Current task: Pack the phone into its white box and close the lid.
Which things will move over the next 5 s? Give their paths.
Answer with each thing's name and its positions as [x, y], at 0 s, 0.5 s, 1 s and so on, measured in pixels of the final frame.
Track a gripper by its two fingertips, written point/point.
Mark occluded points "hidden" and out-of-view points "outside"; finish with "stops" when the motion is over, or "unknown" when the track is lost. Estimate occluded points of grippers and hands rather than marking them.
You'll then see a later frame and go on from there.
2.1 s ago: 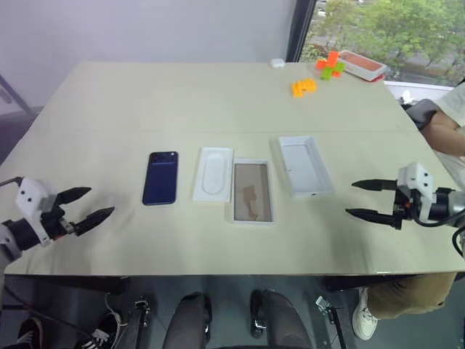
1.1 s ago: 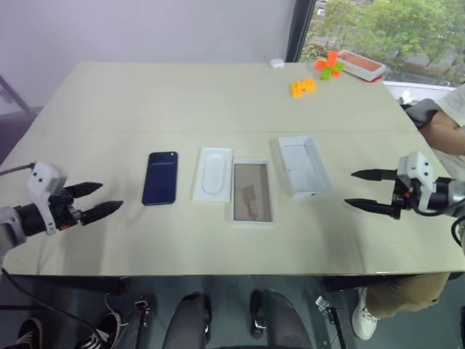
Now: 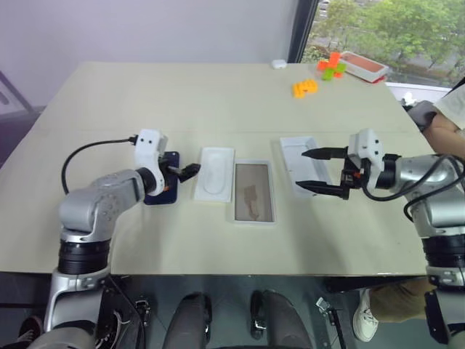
white insert tray: [214, 174] [214, 174] [215, 174] [219, 176] [225, 182] [212, 170] [198, 158] [195, 153] [200, 152] [206, 151] [227, 159]
white box base with brown interior: [253, 191] [253, 191] [254, 191] [257, 192] [262, 193] [263, 193] [264, 193] [260, 189] [249, 180] [238, 172] [240, 172]
left gripper: [185, 171]/[201, 166] [205, 171]/[217, 165] [214, 173]/[223, 168] [215, 175]/[222, 169] [213, 180]/[217, 177] [199, 169]/[202, 166] [186, 159]/[188, 155] [182, 154]/[185, 151] [188, 153]/[191, 150] [194, 152]/[197, 148] [215, 159]/[217, 156]
right gripper: [301, 154]/[295, 182] [301, 158]/[295, 186] [301, 156]/[295, 185] [300, 155]/[294, 183] [299, 152]/[292, 181] [280, 173]/[275, 202] [261, 193]/[257, 222] [250, 202]/[248, 228] [241, 198]/[240, 218] [232, 193]/[232, 207] [264, 151]/[257, 174]

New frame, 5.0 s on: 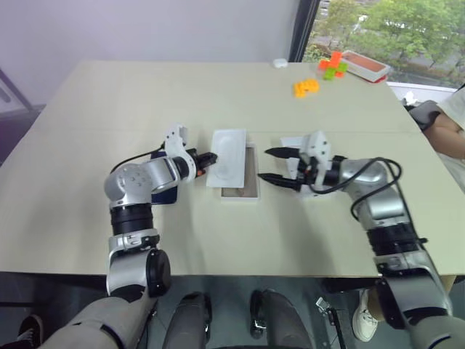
white insert tray: [227, 159] [240, 163] [240, 170] [232, 171] [224, 171] [222, 170] [225, 172] [231, 177] [232, 179] stops
white box base with brown interior: [240, 172] [239, 172] [239, 172] [231, 172] [224, 173] [222, 171] [225, 173] [231, 178] [232, 180] stops
left gripper: [215, 159]/[217, 156] [232, 167]/[235, 164] [232, 174]/[236, 171] [228, 161]/[235, 156] [212, 150]/[222, 148] [176, 147]/[191, 154] [162, 144]/[180, 155] [161, 142]/[180, 153] [158, 141]/[177, 152] [150, 148]/[169, 158] [141, 159]/[157, 162]
right gripper: [264, 151]/[257, 174] [289, 159]/[283, 182] [285, 157]/[279, 180] [281, 153]/[275, 176] [266, 155]/[262, 175] [234, 167]/[239, 180] [218, 181]/[225, 190] [225, 190]/[228, 194] [229, 184]/[231, 188] [228, 174]/[230, 177] [212, 169]/[214, 172]

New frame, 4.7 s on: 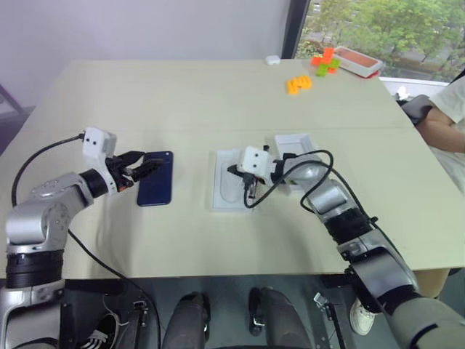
dark blue phone: [155, 179] [155, 179] [155, 179] [155, 179] [161, 179] [165, 178] [164, 178] [163, 177] [163, 178] [166, 174] [169, 179]
left gripper: [145, 153]/[164, 161] [138, 163]/[153, 162] [132, 174]/[141, 162] [140, 179]/[149, 165] [147, 178]/[154, 164] [157, 182]/[164, 166] [160, 185]/[167, 169] [159, 184]/[165, 175] [158, 185]/[162, 181] [162, 182]/[166, 179] [162, 188]/[166, 184]
right gripper: [227, 169]/[230, 172] [202, 169]/[204, 172] [177, 169]/[179, 173] [169, 188]/[170, 192] [170, 189]/[171, 193] [175, 186]/[177, 191] [177, 188]/[178, 192] [177, 189]/[178, 193] [176, 161]/[179, 165] [219, 170]/[217, 201] [231, 190]/[230, 214]

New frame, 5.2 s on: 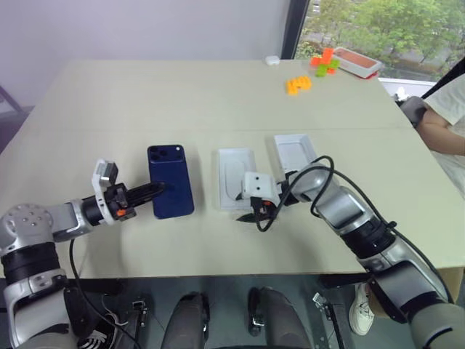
dark blue phone: [170, 181] [172, 177] [175, 174] [179, 169] [210, 172] [222, 182] [229, 188] [234, 193] stops
white insert tray: [238, 178] [238, 180] [236, 187] [233, 193] [233, 193] [233, 194] [234, 194] stops
white box base with brown interior: [238, 180] [238, 182] [236, 188] [233, 195] [233, 195] [234, 195] stops
left gripper: [162, 190]/[166, 186] [166, 187]/[169, 183] [169, 183]/[172, 179] [172, 179]/[176, 174] [203, 181]/[207, 177] [210, 186]/[215, 179] [209, 187]/[216, 177] [206, 187]/[216, 174] [186, 163]/[201, 168] [176, 153]/[192, 165] [192, 173]/[197, 175]
right gripper: [235, 198]/[235, 220] [236, 202]/[235, 215] [233, 208]/[233, 225] [226, 212]/[225, 246] [262, 177]/[259, 209] [269, 174]/[266, 205] [268, 172]/[264, 203] [267, 170]/[262, 200] [273, 156]/[262, 175] [279, 148]/[269, 161] [270, 162]/[265, 170]

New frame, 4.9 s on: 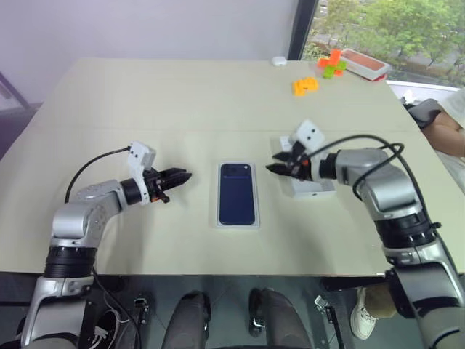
dark blue phone: [237, 193] [235, 193] [256, 196] [277, 198] [274, 198] [272, 198] [273, 199] [269, 198] stops
white insert tray: [238, 194] [236, 194] [256, 196] [277, 198] [275, 199] [272, 199] [274, 200] [270, 199] stops
white box base with brown interior: [238, 195] [236, 195] [256, 197] [277, 199] [275, 200] [272, 200] [274, 201] [270, 200] stops
white box lid with phone picture: [307, 166] [304, 165] [309, 162] [314, 160] [314, 161] [313, 161] [315, 161] [310, 160] [305, 158] [283, 129] [232, 112]
left gripper: [187, 171]/[193, 174] [214, 182]/[216, 182] [234, 188]/[235, 187] [254, 193]/[255, 192] [235, 175]/[236, 175] [217, 159]/[219, 159] [218, 159]/[219, 159] [221, 162]/[222, 162] [219, 161]/[220, 161] [210, 156]/[211, 156] [187, 148]/[188, 148]
right gripper: [272, 156]/[265, 167] [264, 183]/[262, 185] [279, 183]/[278, 186] [294, 183]/[293, 186] [295, 167]/[288, 175] [288, 150]/[280, 167] [296, 156]/[283, 165] [302, 170]/[288, 179] [294, 172]/[291, 173] [271, 139]/[269, 140] [232, 125]/[229, 123]

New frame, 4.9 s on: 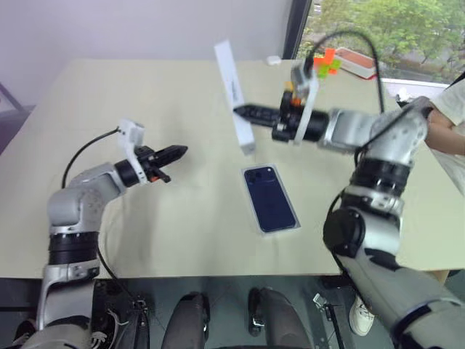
dark blue phone: [269, 198] [269, 198] [268, 198] [269, 198] [271, 198] [274, 198] [274, 198] [272, 198] [263, 198] hidden [256, 198]
white insert tray: [270, 199] [270, 199] [269, 199] [270, 199] [272, 199] [275, 199] [275, 199] [273, 199] [264, 199] hidden [256, 199]
white box base with brown interior: [270, 200] [270, 200] [269, 200] [270, 200] [272, 200] [275, 200] [275, 200] [273, 200] [264, 200] [257, 201] [256, 201]
white box lid with phone picture: [235, 97] [221, 169] [232, 186] [238, 190] [246, 192] [256, 197] [251, 196] [250, 196] [249, 195] stops
left gripper: [187, 148]/[188, 148] [186, 149]/[187, 149] [208, 167]/[209, 167] [222, 181]/[223, 181] [235, 191]/[237, 191] [243, 189]/[245, 189] [229, 187]/[231, 187] [222, 195]/[223, 195] [226, 197]/[228, 197] [227, 197]/[228, 197] [227, 190]/[229, 190]
right gripper: [235, 112]/[232, 110] [220, 177]/[217, 174] [232, 195]/[228, 193] [258, 185]/[255, 183] [285, 175]/[282, 179] [298, 183]/[293, 205] [302, 184]/[299, 207] [299, 190]/[299, 214] [288, 190]/[287, 214] [284, 185]/[279, 210] [284, 182]/[281, 193]

